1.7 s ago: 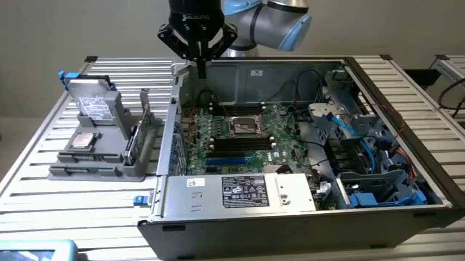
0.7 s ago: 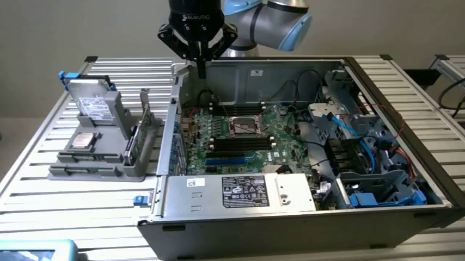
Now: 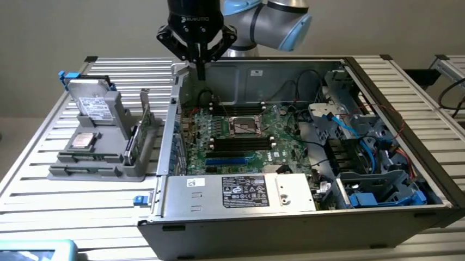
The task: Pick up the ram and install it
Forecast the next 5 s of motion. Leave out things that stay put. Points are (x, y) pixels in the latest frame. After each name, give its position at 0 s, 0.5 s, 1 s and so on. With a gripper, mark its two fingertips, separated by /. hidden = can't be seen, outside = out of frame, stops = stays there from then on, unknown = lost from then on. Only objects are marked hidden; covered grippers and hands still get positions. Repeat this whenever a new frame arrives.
gripper: (202, 77)/(202, 77) (195, 79)/(194, 79) (182, 80)/(182, 80) (170, 80)/(169, 80) (157, 81)/(157, 81) (147, 83)/(146, 83) (137, 86)/(137, 85) (126, 87)/(126, 87) (115, 89)/(115, 89) (106, 91)/(105, 91) (98, 93)/(98, 93)

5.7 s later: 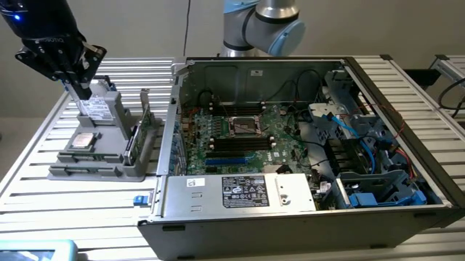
gripper: (86, 97)/(85, 97) (78, 99)/(78, 99) (70, 100)/(70, 100) (63, 101)/(63, 101) (59, 102)/(58, 102) stops

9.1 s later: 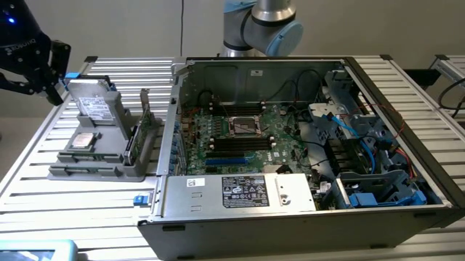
gripper: (57, 102)/(56, 103) (56, 103)/(56, 103) (56, 103)/(56, 103) (55, 104)/(55, 104) (55, 104)/(54, 104) (54, 105)/(54, 105) (54, 105)/(54, 105) (54, 105)/(54, 106) (55, 107)/(55, 107) (56, 108)/(55, 108) (60, 105)/(53, 113)

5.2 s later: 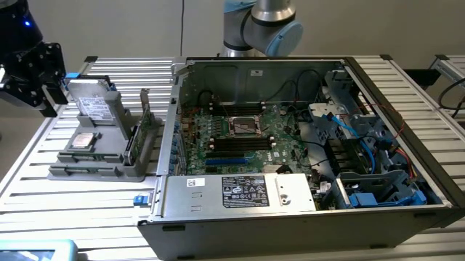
gripper: (61, 104)/(52, 115) (63, 107)/(53, 119) (65, 112)/(55, 124) (66, 117)/(56, 129) (67, 120)/(58, 132) (70, 121)/(61, 134) (72, 125)/(64, 137) (73, 129)/(65, 141) (75, 133)/(67, 145) (78, 136)/(70, 149) (80, 140)/(72, 152)

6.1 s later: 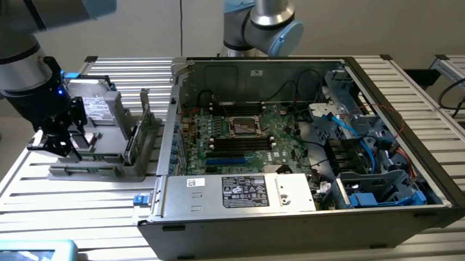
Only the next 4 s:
gripper: (83, 147)/(76, 160) (85, 150)/(78, 163) (87, 153)/(80, 166) (88, 156)/(82, 168) (90, 158)/(83, 171) (91, 161)/(84, 173) stops

